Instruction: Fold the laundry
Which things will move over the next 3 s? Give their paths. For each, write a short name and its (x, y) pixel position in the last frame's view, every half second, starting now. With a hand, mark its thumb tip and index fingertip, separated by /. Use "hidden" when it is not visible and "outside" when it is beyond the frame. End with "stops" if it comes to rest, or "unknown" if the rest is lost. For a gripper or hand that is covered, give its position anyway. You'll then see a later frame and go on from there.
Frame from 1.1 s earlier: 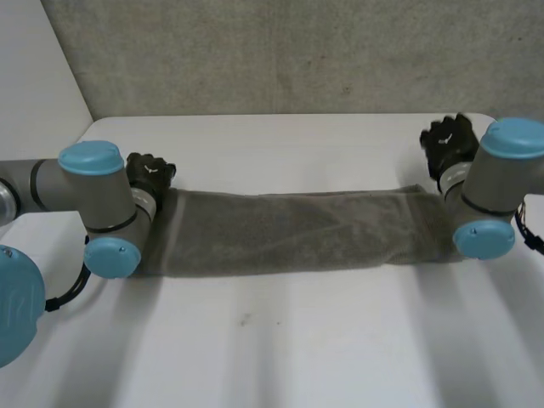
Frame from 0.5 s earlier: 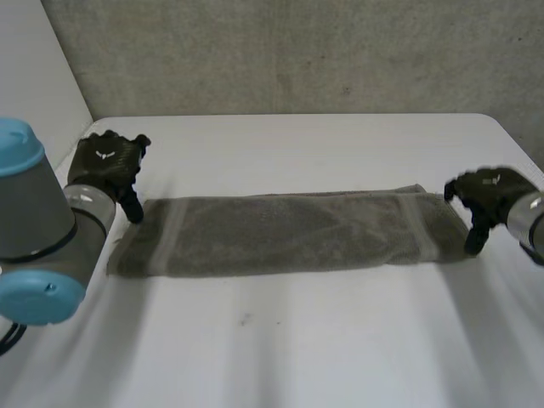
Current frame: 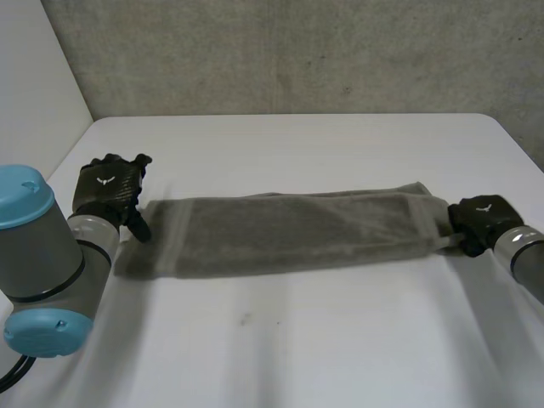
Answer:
gray towel: (292, 232) (294, 239) (295, 246) (295, 246) (283, 248) (271, 249) (269, 251)
left robot hand: (145, 237)/(150, 159) (146, 238)/(150, 159) (146, 239)/(150, 159) (172, 258)/(183, 177) (177, 260)/(188, 178) (173, 254)/(183, 171) (225, 258)/(235, 179)
right robot hand: (464, 250)/(453, 222) (355, 271)/(331, 238) (246, 292)/(210, 254) (347, 278)/(329, 243) (338, 244)/(321, 208) (279, 253)/(246, 192) (296, 262)/(266, 191)

